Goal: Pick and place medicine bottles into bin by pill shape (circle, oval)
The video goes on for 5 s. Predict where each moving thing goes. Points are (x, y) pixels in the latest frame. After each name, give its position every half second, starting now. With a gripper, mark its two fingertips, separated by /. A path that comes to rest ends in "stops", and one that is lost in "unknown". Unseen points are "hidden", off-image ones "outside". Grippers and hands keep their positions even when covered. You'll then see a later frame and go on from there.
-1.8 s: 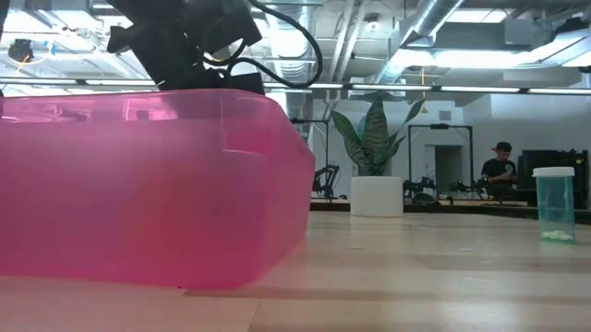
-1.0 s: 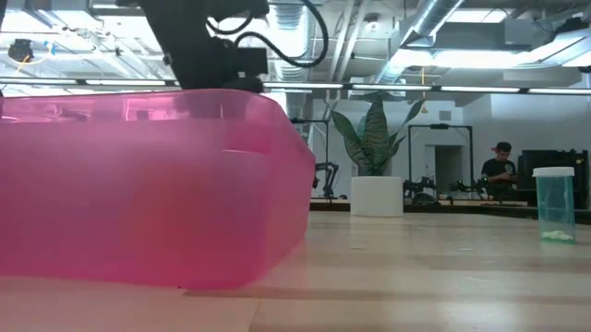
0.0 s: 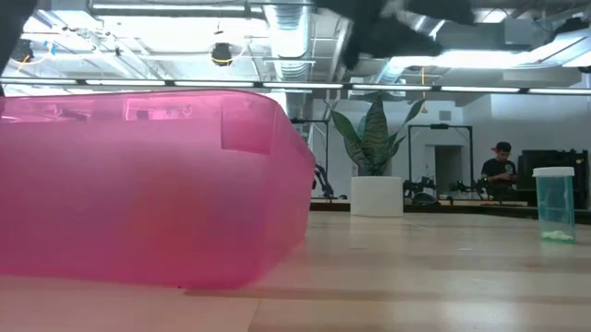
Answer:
teal pill bottle with white cap: (555, 205) (555, 205) (555, 205) (557, 205) (479, 148) (382, 75) (275, 59) hidden hidden hidden hidden
robot's left gripper: (438, 49)/(469, 22) (558, 116)/outside (545, 184)/outside (559, 169)/(589, 168) (557, 162)/(584, 159) (423, 48)/(437, 41) (232, 65)/(242, 61) (213, 136)/(222, 134) (224, 171)/(232, 172) (221, 173)/(230, 175) (228, 160)/(245, 162)

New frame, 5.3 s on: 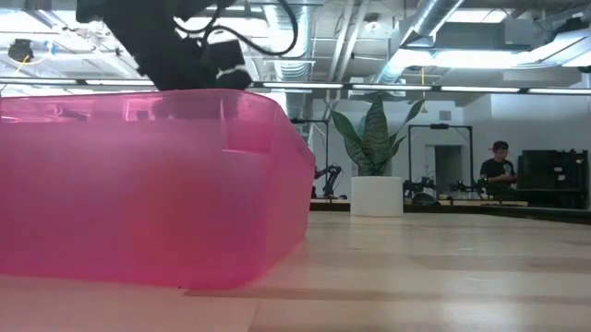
robot's left gripper: (228, 152)/(244, 154) (236, 107)/(254, 101) (278, 1)/outside outside outside outside outside outside outside outside outside
robot's right gripper: outside outside outside outside outside (530, 232)/(532, 236) (420, 180)/(432, 196) outside outside outside (571, 217)/(571, 217)

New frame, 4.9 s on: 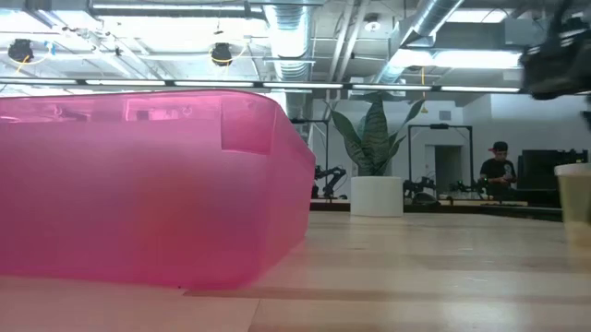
yellow pill bottle with white cap: (579, 205) (548, 205) (547, 205) (546, 205) (523, 204) (485, 203) (442, 208) (402, 219) (402, 219) (402, 219) (393, 219)
robot's left gripper: outside outside outside outside outside outside outside (234, 0)/outside (295, 40)/(298, 14) (295, 37)/(299, 7) (278, 34)/(279, 1)
robot's right gripper: outside (479, 211)/(479, 211) (403, 118)/(403, 118) outside outside (529, 227)/(529, 227) (448, 215)/(448, 215) (435, 183)/(435, 183) (494, 88)/(494, 90) (413, 176)/(414, 178) (399, 217)/(398, 215)

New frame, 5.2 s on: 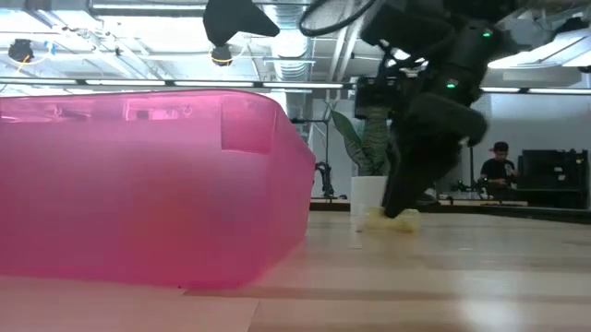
yellow pill bottle with white cap: (388, 219) (387, 219) (386, 219) (379, 210) (352, 61) (336, 6) (330, 4) (330, 4) (330, 3) stops
robot's left gripper: (276, 34)/(277, 0) (270, 32)/outside (271, 32)/(273, 0) (271, 32)/(273, 0) outside outside outside outside outside outside outside
robot's right gripper: (388, 219)/(385, 216) (373, 218)/(366, 214) (408, 232)/(396, 225) (400, 225)/(395, 222) (354, 79)/(354, 86) (333, 9)/(334, 21) stops

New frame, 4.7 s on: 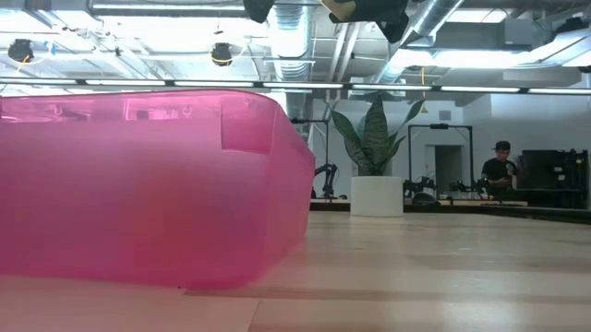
yellow pill bottle with white cap: (333, 1) (333, 0) (261, 49) hidden hidden hidden hidden hidden hidden hidden hidden
robot's left gripper: outside outside (266, 31)/(264, 22) (205, 119)/(201, 117) (195, 147)/(190, 147) (194, 153)/(189, 154) (191, 175)/(184, 178) (195, 172)/(187, 175) (204, 142)/(195, 143) outside outside
robot's right gripper: (331, 5)/(331, 19) (331, 3)/(332, 25) (362, 34)/(361, 61) (391, 37)/(386, 65) (390, 37)/(386, 65) (390, 37)/(385, 66) (392, 40)/(388, 68) (393, 42)/(389, 69) (392, 35)/(388, 64) outside outside

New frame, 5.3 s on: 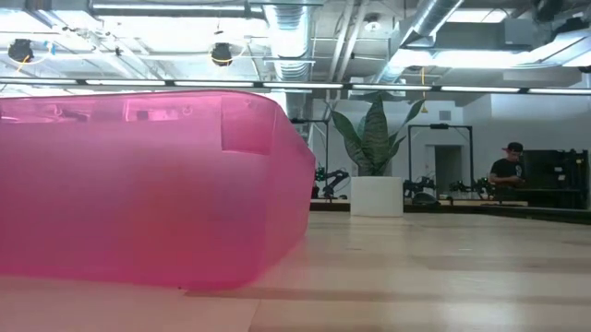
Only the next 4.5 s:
robot's left gripper: outside (142, 25)/outside (139, 46)/(122, 19) (147, 70)/(128, 44) (148, 75)/(132, 47) stops
robot's right gripper: outside outside/(488, 11) (484, 11)/(466, 41) (479, 36)/(462, 61) (478, 67)/(462, 90) stops

